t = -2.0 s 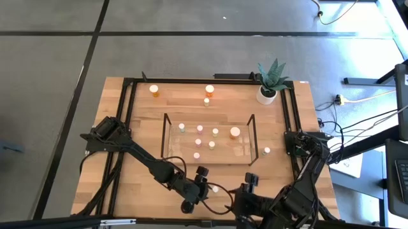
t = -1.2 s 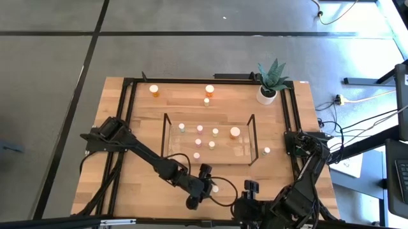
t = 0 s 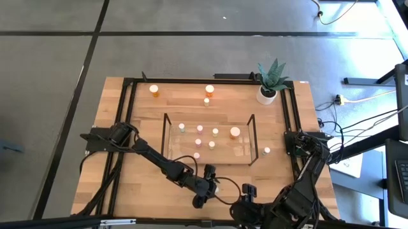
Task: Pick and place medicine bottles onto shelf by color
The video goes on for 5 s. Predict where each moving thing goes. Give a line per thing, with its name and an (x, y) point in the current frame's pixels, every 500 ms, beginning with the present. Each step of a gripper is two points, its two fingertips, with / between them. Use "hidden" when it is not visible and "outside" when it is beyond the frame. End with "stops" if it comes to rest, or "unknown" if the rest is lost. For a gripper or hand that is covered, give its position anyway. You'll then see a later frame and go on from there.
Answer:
small green bottle with white cap: (215, 190) (215, 190) (215, 190) (213, 192) (204, 188) (186, 174) (181, 158) hidden hidden hidden hidden
robot's left gripper: (219, 184)/(215, 196) (218, 187)/(216, 194) (218, 188)/(216, 194) (217, 191)/(215, 195) (207, 187)/(206, 192) (187, 172)/(187, 177) (184, 155)/(185, 160) (186, 145)/(188, 149) (186, 140)/(188, 144) (187, 142)/(189, 146) (182, 148)/(183, 152)
robot's right gripper: (230, 224)/(230, 210) (229, 225)/(230, 211) (229, 225)/(230, 211) (229, 225)/(230, 211) (229, 225)/(230, 211) (229, 226)/(229, 212) (228, 225)/(227, 210) (214, 193)/(218, 180) (208, 187)/(212, 174) (210, 198)/(212, 185) (211, 201)/(213, 188)

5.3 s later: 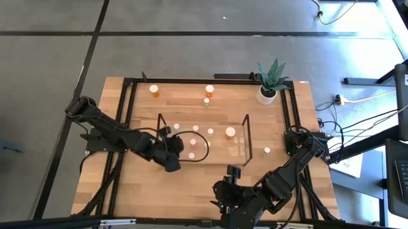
robot's left gripper: (182, 145)/(183, 149) (183, 143)/(184, 148) (187, 144)/(188, 148) (188, 142)/(188, 147) (185, 140)/(185, 144) (184, 140)/(184, 145) (184, 140)/(184, 145) (184, 139)/(184, 145) (184, 136)/(184, 145) (187, 139)/(186, 149) (178, 160)/(175, 171)

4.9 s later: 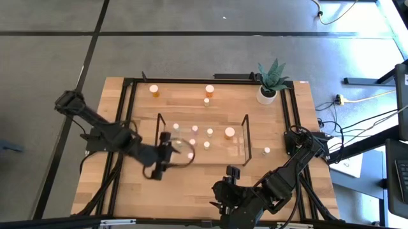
robot's left gripper: (181, 154)/(179, 165) (164, 172)/(161, 183) (165, 169)/(162, 180) (168, 166)/(166, 177) stops
robot's right gripper: (210, 202)/(212, 189) (210, 202)/(212, 189) (227, 185)/(233, 176) (246, 180)/(252, 172) (269, 156)/(278, 153) (266, 155)/(275, 153) (264, 151)/(273, 147) stops

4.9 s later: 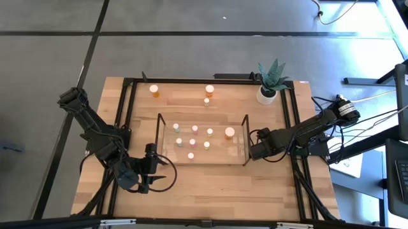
robot's right gripper: (265, 150)/(270, 148) (266, 150)/(270, 148) (272, 151)/(277, 150) (265, 168)/(270, 165) (237, 195)/(241, 191) (208, 190)/(211, 185) (205, 187)/(207, 182) (204, 187)/(206, 182) (203, 188)/(205, 182) (202, 191)/(205, 181) (201, 192)/(204, 181)

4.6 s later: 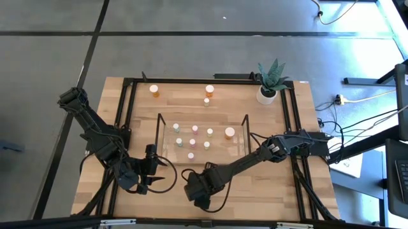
robot's left gripper: (167, 167)/(165, 178) (167, 167)/(165, 178) (175, 179)/(173, 190) (196, 188)/(194, 199) (200, 185)/(199, 195) (203, 183)/(202, 193) (204, 185)/(203, 195) (205, 185)/(204, 195) (206, 184)/(205, 192) stops

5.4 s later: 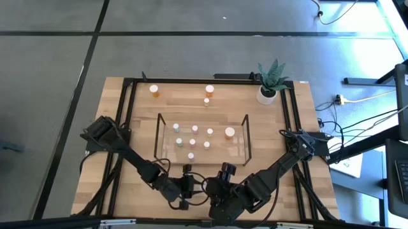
small green bottle with white cap: (203, 186) (185, 180) (171, 172) (164, 166) (170, 163) (178, 164) (182, 169) (186, 168) (184, 167) (183, 164) (183, 163)
robot's left gripper: (203, 186)/(203, 191) (189, 178)/(189, 183) (175, 170)/(176, 175) (165, 164)/(166, 168) (173, 161)/(175, 165) (180, 158)/(182, 163) (186, 167)/(187, 172) (190, 166)/(191, 171) (187, 164)/(188, 169) (185, 162)/(186, 166) (186, 160)/(187, 165)

